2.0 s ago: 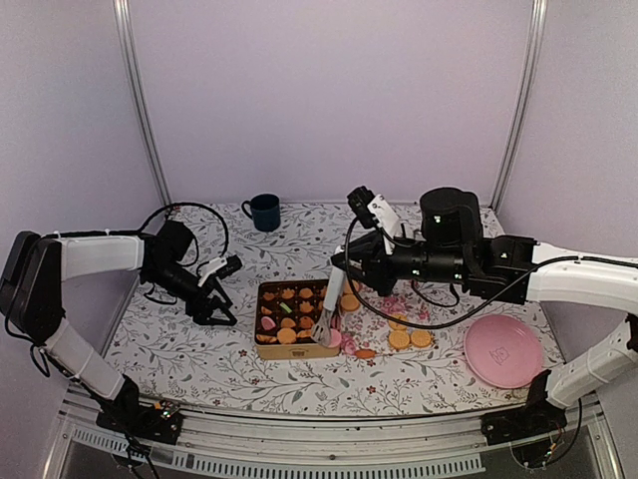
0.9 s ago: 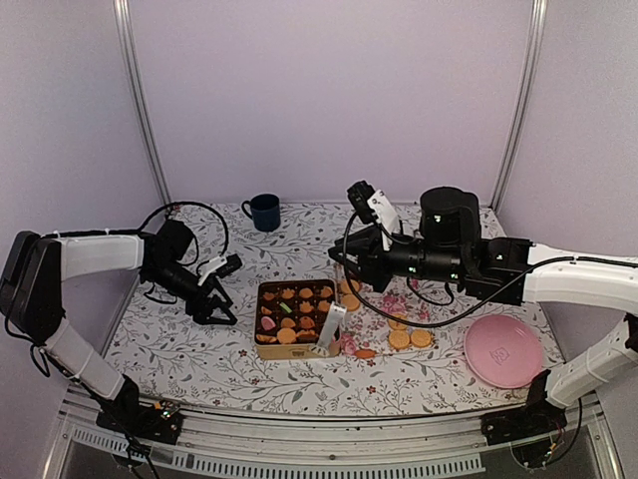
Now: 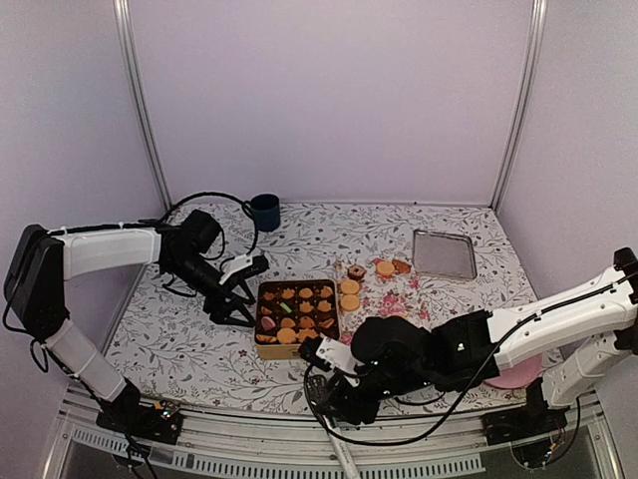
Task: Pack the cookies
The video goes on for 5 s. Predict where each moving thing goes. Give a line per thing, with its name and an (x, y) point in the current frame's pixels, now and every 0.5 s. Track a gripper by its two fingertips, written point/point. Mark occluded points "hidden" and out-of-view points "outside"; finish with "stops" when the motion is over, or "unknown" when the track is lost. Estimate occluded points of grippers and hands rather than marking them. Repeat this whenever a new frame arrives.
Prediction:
metal tongs with white handle: (334, 429) (337, 434) (337, 426) (342, 427) (342, 427) (344, 421) (326, 381) (322, 348) (314, 339) (305, 330) (319, 341)
robot's left gripper: (254, 304)/(254, 325) (252, 306)/(252, 327) (250, 306)/(250, 328) (248, 307)/(247, 330) (273, 339)/(261, 366) (274, 337)/(262, 366) (285, 348)/(272, 371) (279, 349)/(272, 363) (277, 339)/(267, 361) (279, 323)/(268, 356) (274, 295)/(266, 328)
robot's right gripper: (317, 407)/(327, 386) (314, 425)/(325, 409) (334, 428)/(347, 412) (353, 414)/(353, 414) (347, 418)/(355, 408) (361, 422)/(361, 421) (345, 375)/(345, 375) (339, 344)/(339, 343) (336, 340)/(336, 340) (331, 332)/(332, 332) (341, 347)/(341, 347)

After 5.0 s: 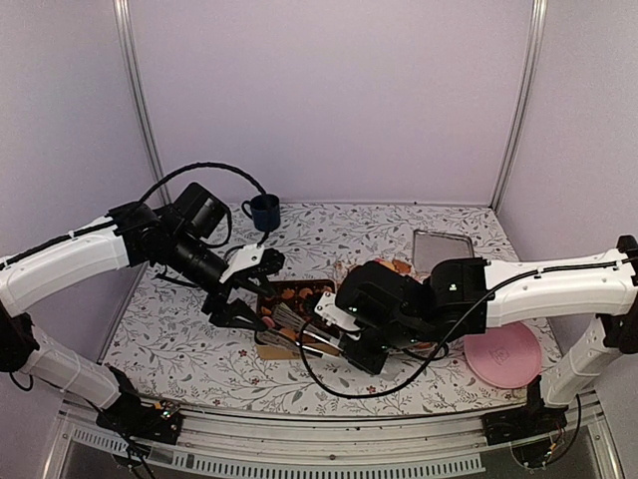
metal tongs with white handle: (321, 342) (319, 340) (317, 338) (318, 339) (320, 338) (322, 326) (323, 317) (327, 292) (318, 241) (322, 215) (324, 215)
robot's left gripper: (274, 296)/(266, 328) (275, 310)/(269, 329) (273, 288)/(265, 322) (272, 305)/(265, 331) (272, 298)/(263, 330) (273, 305)/(265, 335) (275, 313)/(273, 319) (276, 304)/(276, 304) (272, 257)/(272, 257) (276, 236)/(276, 236) (275, 238)/(275, 238)
robot's right gripper: (341, 348)/(341, 347) (333, 344)/(333, 343) (337, 341)/(338, 341) (338, 340)/(339, 339) (344, 337)/(344, 337) (340, 323)/(340, 322) (334, 319)/(334, 319) (320, 285)/(347, 252) (383, 203)/(408, 198) (354, 212)/(368, 209) (340, 198)/(341, 196)

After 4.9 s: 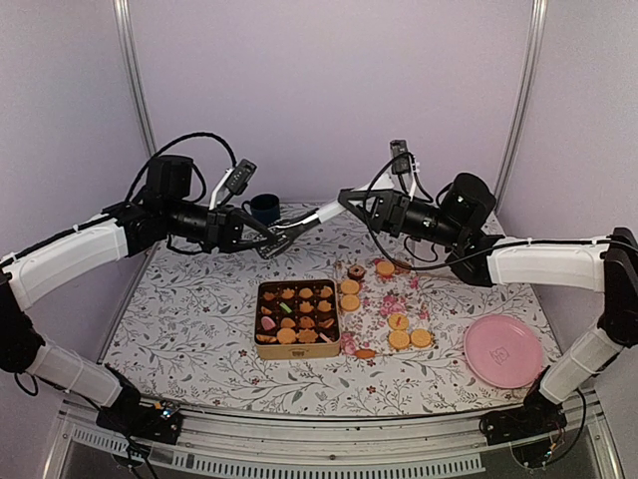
metal tongs with white handle: (324, 215) (322, 220) (327, 240) (331, 271) (328, 280) (323, 282) (320, 286) (321, 285) (326, 286) (324, 290) (321, 294)
robot's left gripper: (275, 238)/(275, 238) (274, 237)/(274, 238) (242, 241)/(243, 251) (207, 266)/(212, 272) (204, 269)/(208, 275) stops
robot's right gripper: (341, 197)/(343, 194) (337, 201)/(337, 201) (348, 220)/(352, 220) (334, 266)/(342, 258) (323, 268)/(330, 259) (318, 276)/(324, 267) (314, 283)/(319, 275) (316, 283)/(320, 276) (321, 273)/(327, 267) (317, 285)/(324, 279) (314, 286)/(325, 278)

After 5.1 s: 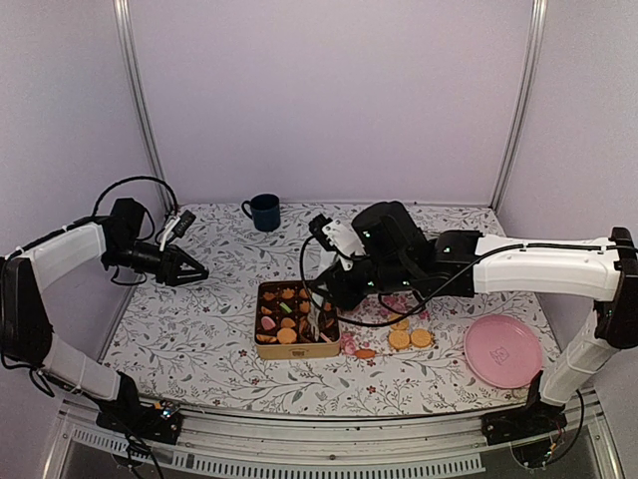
metal tongs with white handle: (320, 294) (307, 284) (282, 285) (268, 291) (269, 295) (270, 297) (272, 299) (274, 294) (279, 280) (276, 292) (288, 294)
robot's right gripper: (313, 286)/(324, 277) (305, 271)/(317, 263) (276, 282)/(286, 271) (259, 289)/(267, 275) (263, 294)/(267, 286) (267, 287)/(272, 280) (269, 285)/(276, 280) (270, 281)/(279, 275) (273, 268)/(283, 262) (270, 284)/(280, 277) (271, 285)/(282, 277)

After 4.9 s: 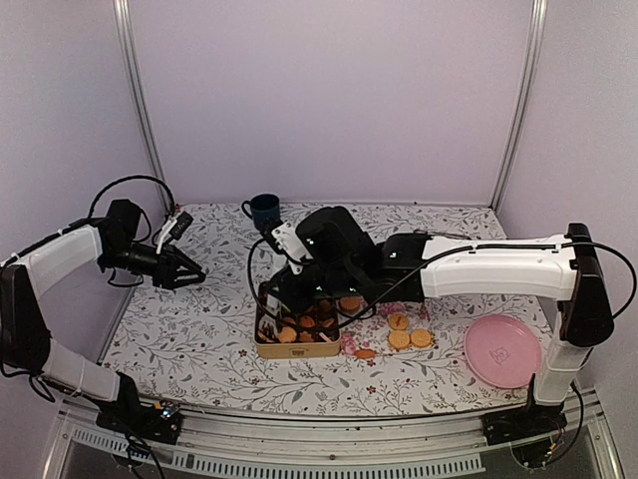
metal tongs with white handle: (273, 297) (358, 280) (403, 283) (390, 303) (398, 303) stops
square tin lid with bear print: (444, 254) (444, 254) (444, 254) (444, 254) (444, 254) (444, 254) (444, 254) (444, 254) (445, 254) (452, 246) (397, 209)
robot's left gripper: (200, 270)/(204, 277) (199, 269)/(204, 277) (199, 268)/(204, 277) (198, 265)/(203, 275) (198, 264)/(203, 274) (198, 264)/(203, 274) (198, 264)/(203, 275) (198, 266)/(203, 277) (197, 266)/(203, 277) (201, 263)/(205, 275) (223, 239)/(227, 247)
robot's right gripper: (269, 287)/(279, 279) (360, 228)/(375, 226) (409, 267)/(422, 276) (401, 282)/(416, 298) (413, 253)/(434, 273) (461, 251)/(478, 261) (469, 267)/(478, 271) (474, 268)/(477, 269) (475, 272)/(479, 275) (479, 272)/(479, 272) (448, 227)/(448, 227)

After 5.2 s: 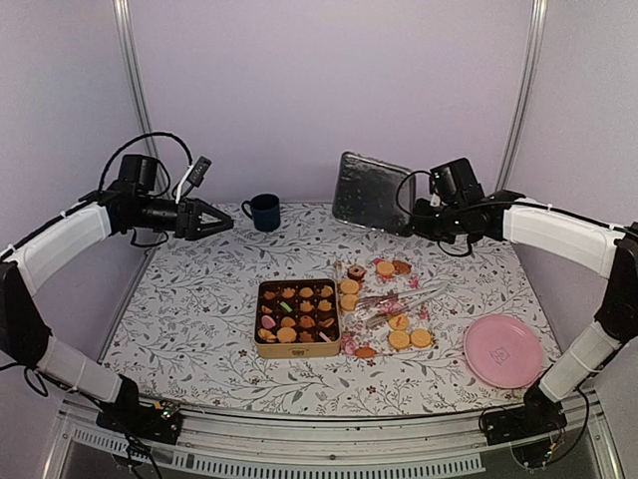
square tin lid with bear print: (374, 194) (284, 213) (276, 216) (269, 219) (262, 221) (255, 235) (249, 249) (242, 264) (259, 280) (278, 297) (287, 303)
robot's left gripper: (230, 220)/(233, 225) (239, 213)/(242, 211) (232, 217)/(237, 214) (232, 217)/(233, 216) (230, 217)/(230, 217) (211, 199)/(211, 201) (190, 243)/(191, 246) (195, 267)/(197, 268) (214, 285)/(216, 287) (231, 287)/(237, 303) (243, 288)/(236, 325)
robot's right gripper: (413, 225)/(413, 225) (329, 241)/(329, 241) (319, 246)/(319, 246) (309, 249)/(309, 249) (287, 244)/(310, 244) (324, 196)/(349, 210) (305, 219)/(323, 241) (296, 240)/(309, 264) (290, 270)/(294, 280) (311, 286)/(313, 291) (321, 277)/(322, 280)

